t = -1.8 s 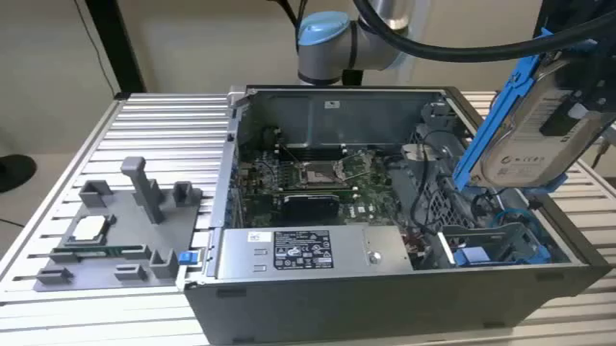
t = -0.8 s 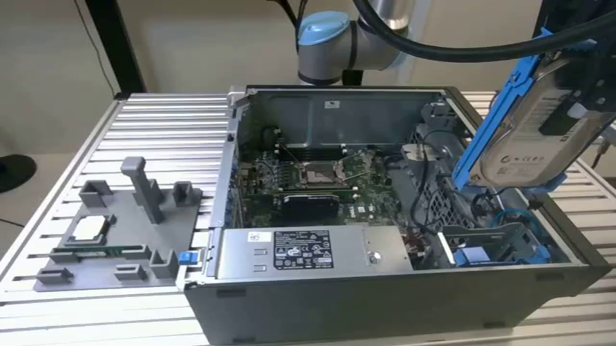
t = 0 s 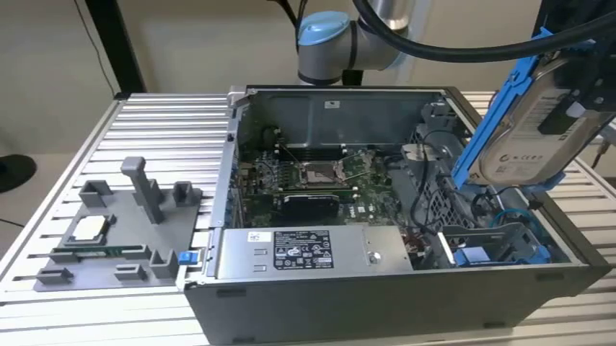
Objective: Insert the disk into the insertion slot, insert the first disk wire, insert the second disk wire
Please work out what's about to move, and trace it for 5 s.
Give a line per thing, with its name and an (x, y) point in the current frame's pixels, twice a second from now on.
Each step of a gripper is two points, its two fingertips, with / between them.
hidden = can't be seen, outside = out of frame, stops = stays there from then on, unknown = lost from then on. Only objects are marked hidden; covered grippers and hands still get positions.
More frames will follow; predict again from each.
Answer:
hard disk in blue caddy: (540, 117) (539, 117) (539, 117) (539, 117) (538, 119) (537, 121) (535, 125) (533, 129) (532, 133) (531, 137) (529, 141)
gripper: (540, 122)/(540, 122) (540, 122)/(540, 122) (540, 122)/(540, 122) (539, 122)/(539, 122) (538, 123)/(538, 123) (537, 125)/(537, 125) (535, 128)/(535, 128) (532, 132)/(532, 132) (530, 137)/(530, 137) (529, 141)/(529, 141) (527, 145)/(527, 145)

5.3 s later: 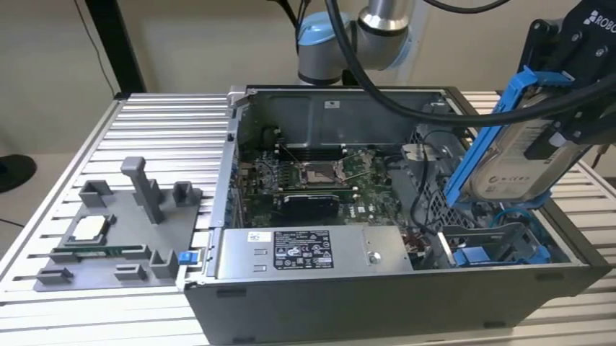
hard disk in blue caddy: (528, 143) (528, 144) (527, 145) (527, 147) (526, 148) (526, 150) (525, 152) (525, 153) (525, 156) (525, 159) (525, 162)
gripper: (527, 147)/(527, 147) (526, 147)/(526, 147) (526, 148)/(526, 148) (525, 150)/(525, 150) (524, 151)/(524, 151) (524, 151)/(524, 151) (524, 151)/(524, 151) (522, 155)/(522, 155) (523, 162)/(523, 162) stops

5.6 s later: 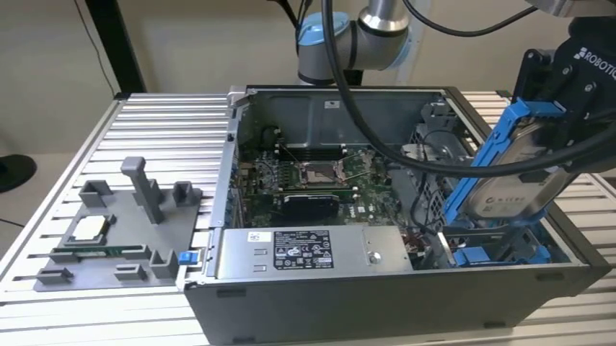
hard disk in blue caddy: (525, 166) (525, 168) (525, 169) (525, 171) (525, 172) (526, 180) (526, 184) (526, 186) (525, 188) stops
gripper: (522, 169)/(522, 169) (522, 170)/(522, 170) (521, 170)/(521, 170) (521, 172)/(521, 172) (523, 176)/(523, 176) (526, 184)/(526, 184) (527, 187)/(527, 187) (527, 188)/(527, 188) (526, 189)/(526, 189) (524, 192)/(524, 192) (524, 195)/(524, 195)

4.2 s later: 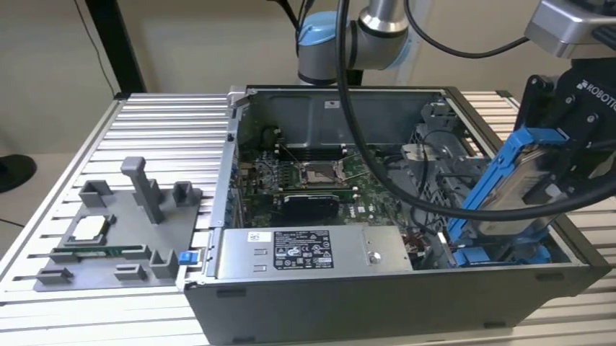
hard disk in blue caddy: (525, 188) (524, 191) (523, 193) (522, 195) (521, 197) (518, 201) (515, 206) (513, 210) (510, 215) (509, 216) (504, 222)
gripper: (525, 190)/(525, 190) (523, 193)/(523, 193) (523, 195)/(523, 195) (520, 196)/(520, 196) (519, 196)/(519, 196) (519, 197)/(519, 197) (516, 201)/(516, 201) (512, 207)/(512, 207) (508, 212)/(508, 212) stops

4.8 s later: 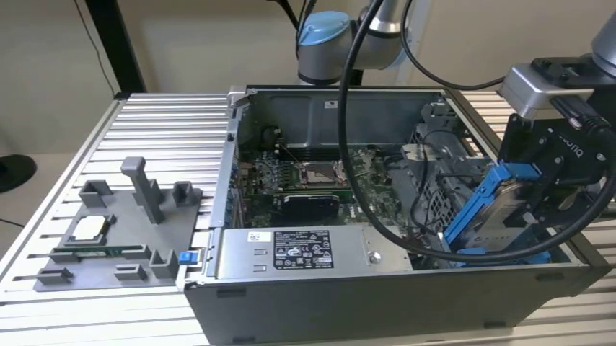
hard disk in blue caddy: (509, 216) (497, 231) (487, 245) (480, 259) stops
gripper: (507, 213)/(507, 213) (502, 200)/(518, 223) (495, 178)/(535, 239) (496, 177)/(536, 238) (500, 169)/(542, 231) (494, 165)/(534, 225) (487, 158)/(524, 216) (483, 147)/(515, 207) (480, 143)/(508, 203) (478, 145)/(505, 205) (475, 145)/(501, 205)

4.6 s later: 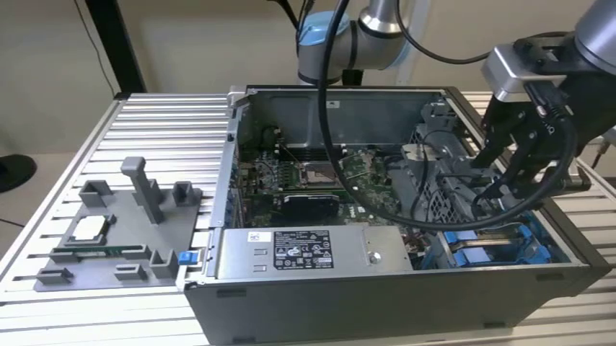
gripper: (477, 145)/(504, 205) (475, 144)/(500, 204) (474, 140)/(498, 200) (474, 141)/(499, 202) (474, 143)/(498, 203) (479, 177)/(479, 177) (478, 177)/(478, 177) (479, 182)/(479, 182) (484, 192)/(484, 192) (491, 201)/(491, 201) (499, 206)/(499, 206)

